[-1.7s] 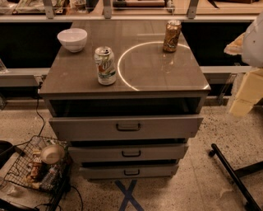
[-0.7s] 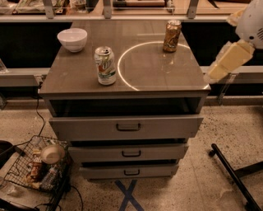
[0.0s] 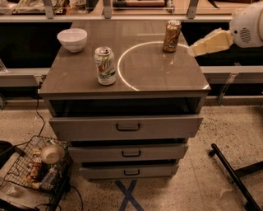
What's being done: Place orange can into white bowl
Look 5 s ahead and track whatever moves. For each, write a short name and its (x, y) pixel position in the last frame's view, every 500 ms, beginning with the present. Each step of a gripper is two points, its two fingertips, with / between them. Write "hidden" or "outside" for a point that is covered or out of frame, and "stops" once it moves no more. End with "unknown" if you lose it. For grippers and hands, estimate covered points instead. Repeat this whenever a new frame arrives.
orange can: (172, 36) (172, 36) (172, 36) (172, 36) (172, 36) (172, 36) (172, 36) (172, 36) (170, 36) (166, 36) (165, 34)
robot gripper: (189, 52)/(194, 47) (187, 38)/(191, 34) (178, 34)/(183, 29) (166, 32)/(171, 26) (157, 30)/(163, 26) (155, 32)/(161, 28) (156, 35)/(163, 30) (156, 35)/(163, 31) (155, 33)/(163, 28) (156, 30)/(165, 25) (156, 28)/(166, 22)

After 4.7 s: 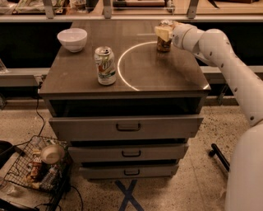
orange can: (165, 36) (165, 33) (164, 29) (164, 27) hidden hidden hidden hidden hidden (76, 0) (69, 1)
robot gripper: (156, 30)/(166, 24) (156, 27)/(166, 22) (155, 24)/(165, 19) (155, 23)/(165, 17) outside outside outside outside outside outside outside

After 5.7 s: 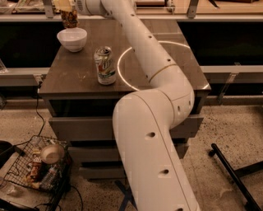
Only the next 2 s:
orange can: (68, 12) (67, 18) (68, 23) (70, 28) (72, 32)
robot gripper: (54, 2)/(64, 0) (53, 11)/(63, 7) (55, 17)/(65, 12) (57, 22)/(67, 17) (60, 27)/(70, 21)

